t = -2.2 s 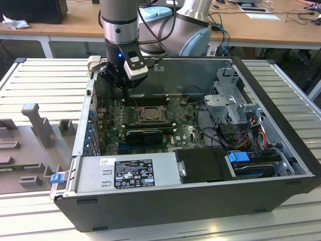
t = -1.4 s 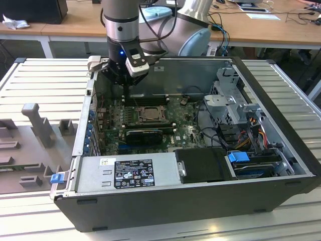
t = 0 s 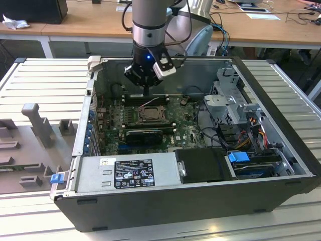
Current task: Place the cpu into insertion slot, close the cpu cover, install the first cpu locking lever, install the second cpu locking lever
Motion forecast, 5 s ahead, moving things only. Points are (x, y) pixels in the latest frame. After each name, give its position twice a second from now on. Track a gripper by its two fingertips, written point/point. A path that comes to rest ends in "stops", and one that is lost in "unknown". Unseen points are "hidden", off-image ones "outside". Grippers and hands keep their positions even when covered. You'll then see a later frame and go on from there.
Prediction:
gripper: (146, 95)/(146, 95) (148, 98)/(148, 98) (150, 98)/(150, 98) (151, 99)/(150, 99) (152, 100)/(152, 100) (154, 101)/(154, 101) (155, 102)/(155, 102) stops

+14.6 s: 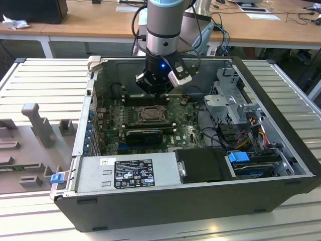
gripper: (157, 102)/(157, 102) (157, 102)/(157, 102) (157, 102)/(157, 102) (157, 103)/(157, 103) (157, 103)/(157, 103) (158, 103)/(157, 103) (158, 105)/(158, 105) (158, 112)/(158, 112) (156, 115)/(156, 115) (151, 117)/(151, 117) (149, 119)/(148, 119)

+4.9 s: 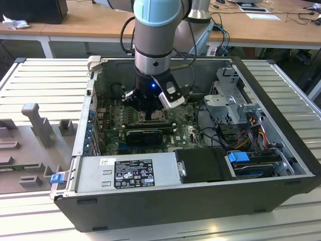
gripper: (149, 118)/(149, 118) (147, 121)/(147, 121) (144, 121)/(144, 121) (141, 122)/(141, 122) (140, 122)/(140, 122) (139, 121)/(139, 121) (139, 121)/(138, 121) (139, 115)/(138, 115) (139, 112)/(138, 112) stops

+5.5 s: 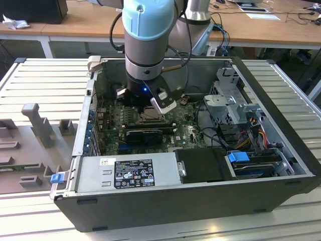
gripper: (141, 112)/(141, 112) (142, 112)/(142, 112) (142, 112)/(142, 112) (145, 111)/(145, 111) (145, 109)/(145, 109) (149, 109)/(149, 109) (149, 115)/(149, 115) (146, 118)/(146, 118) (144, 121)/(144, 121) (140, 122)/(140, 122) (139, 122)/(139, 122)

